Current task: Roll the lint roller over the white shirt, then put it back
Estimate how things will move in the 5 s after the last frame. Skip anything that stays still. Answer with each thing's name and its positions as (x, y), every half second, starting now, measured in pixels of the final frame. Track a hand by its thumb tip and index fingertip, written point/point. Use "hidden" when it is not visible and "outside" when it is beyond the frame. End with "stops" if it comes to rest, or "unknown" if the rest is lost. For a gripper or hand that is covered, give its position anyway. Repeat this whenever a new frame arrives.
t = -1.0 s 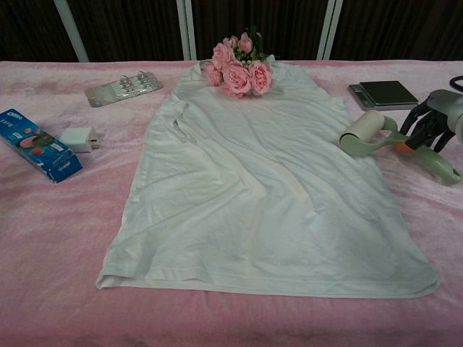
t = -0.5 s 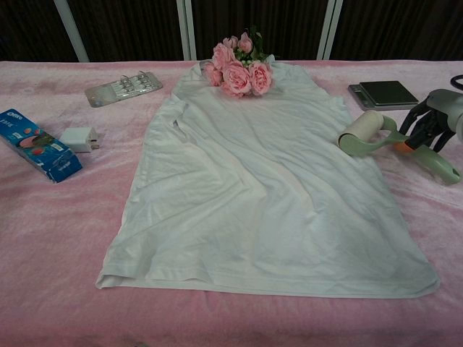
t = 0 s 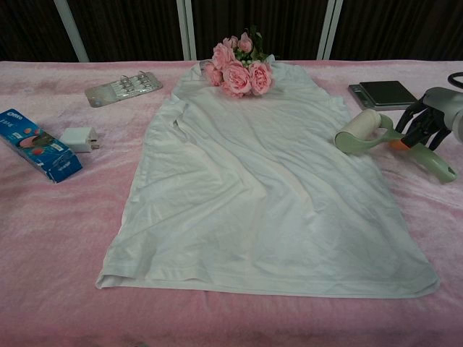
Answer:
green lint roller: (386, 142) (378, 122) (364, 121) (342, 135) (315, 141) (279, 143) (277, 144) (315, 151) (361, 159) (354, 158) (325, 157)
right robot hand: (390, 144)/(395, 132) (382, 125)/(387, 114) (364, 122)/(365, 109) (343, 135)/(344, 123) (316, 140)/(316, 128) (281, 142)/(282, 130) (280, 142)/(281, 130) (318, 150)/(318, 139) (362, 159)/(361, 146) (355, 157)/(353, 144) (325, 155)/(324, 142)

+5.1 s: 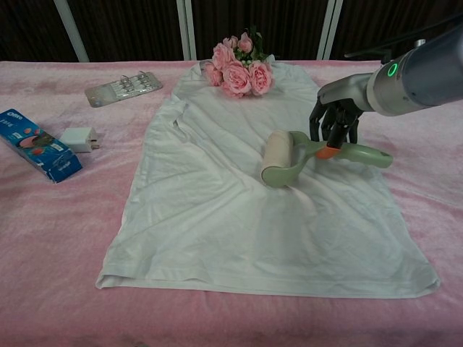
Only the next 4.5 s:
green lint roller: (316, 157) (268, 160) (265, 160) (323, 161) (379, 147) (433, 127) (447, 126) (438, 137) (437, 146) (437, 146)
right robot hand: (316, 155)/(315, 142) (270, 158)/(269, 145) (268, 159)/(268, 146) (324, 160)/(322, 146) (381, 146)/(380, 133) (437, 128)/(437, 115) (451, 130)/(452, 117) (441, 145)/(440, 121) (441, 155)/(435, 116) outside

